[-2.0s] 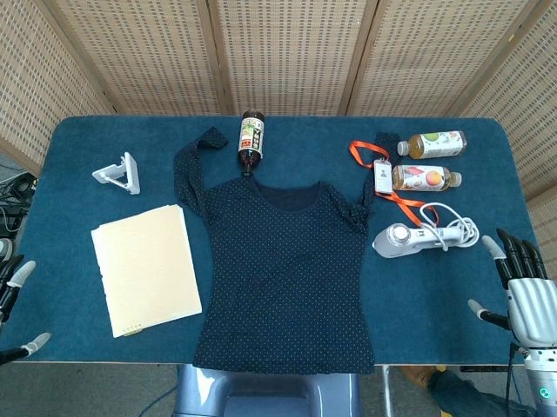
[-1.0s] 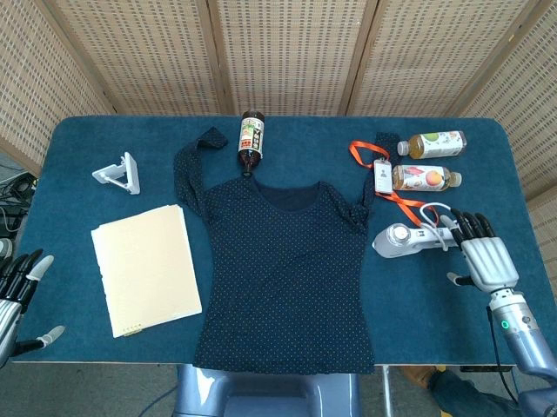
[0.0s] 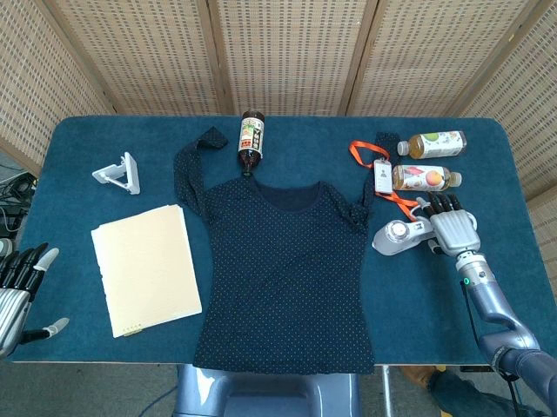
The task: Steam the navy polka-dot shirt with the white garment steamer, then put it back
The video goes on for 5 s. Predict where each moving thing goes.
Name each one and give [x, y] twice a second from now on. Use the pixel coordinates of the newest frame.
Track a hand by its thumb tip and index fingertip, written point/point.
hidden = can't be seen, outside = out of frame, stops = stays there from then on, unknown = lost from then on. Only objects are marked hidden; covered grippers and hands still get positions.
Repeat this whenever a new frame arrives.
white garment steamer: [420, 230] [420, 229] [419, 227] [416, 224] [414, 220] [413, 217] [411, 213] [377, 203] [318, 226] [283, 261] [285, 274]
right robot hand: [429, 242]/[418, 198] [420, 241]/[410, 197] [417, 234]/[405, 192] [412, 228]/[397, 189] [409, 223]/[396, 189] [409, 219]/[400, 194] [411, 213]/[402, 189] [383, 206]/[372, 178] [319, 227]/[305, 204] [278, 260]/[265, 242] [281, 275]/[267, 258]

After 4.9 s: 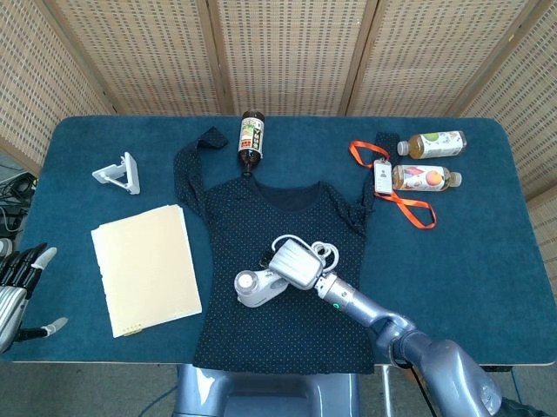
white garment steamer: [282, 275] [298, 272] [332, 262] [343, 259] [323, 285] [304, 312] [307, 307] [324, 272] [332, 243] [328, 231] [325, 235]
left robot hand: [67, 319]/[56, 248] [71, 321]/[62, 250] [74, 323]/[65, 253] [77, 325]/[70, 254] stops
right robot hand: [277, 275]/[263, 259] [298, 274]/[283, 256] [334, 264]/[319, 245] [348, 263]/[334, 243] [320, 288]/[306, 271] [300, 314]/[286, 301] [302, 309]/[289, 296] [321, 273]/[307, 254] [330, 244]/[317, 221] [326, 234]/[313, 211] [321, 240]/[308, 218]

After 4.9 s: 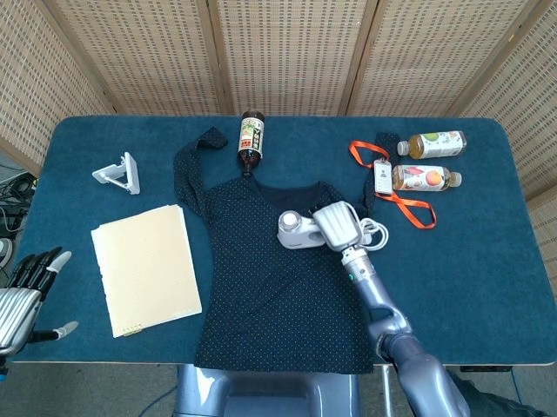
white garment steamer: [326, 232] [318, 248] [309, 268] [302, 290] [306, 290] [317, 275] [316, 288] [311, 311] [320, 303] [338, 271] [381, 221]
right robot hand: [323, 236]/[310, 214] [314, 254]/[301, 233] [304, 275]/[291, 256] [298, 296]/[283, 279] [304, 295]/[290, 278] [317, 281]/[305, 262] [316, 294]/[302, 276] [310, 317]/[296, 301] [320, 306]/[308, 288] [339, 275]/[327, 255] [393, 225]/[382, 200]

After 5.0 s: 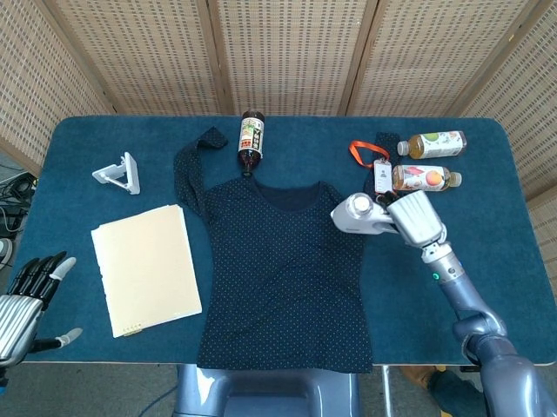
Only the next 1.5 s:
white garment steamer: [381, 221] [438, 216] [439, 224] [439, 224]
right robot hand: [393, 225]/[382, 200] [438, 215]/[434, 189] [437, 231]/[434, 188] [421, 250]/[419, 193]

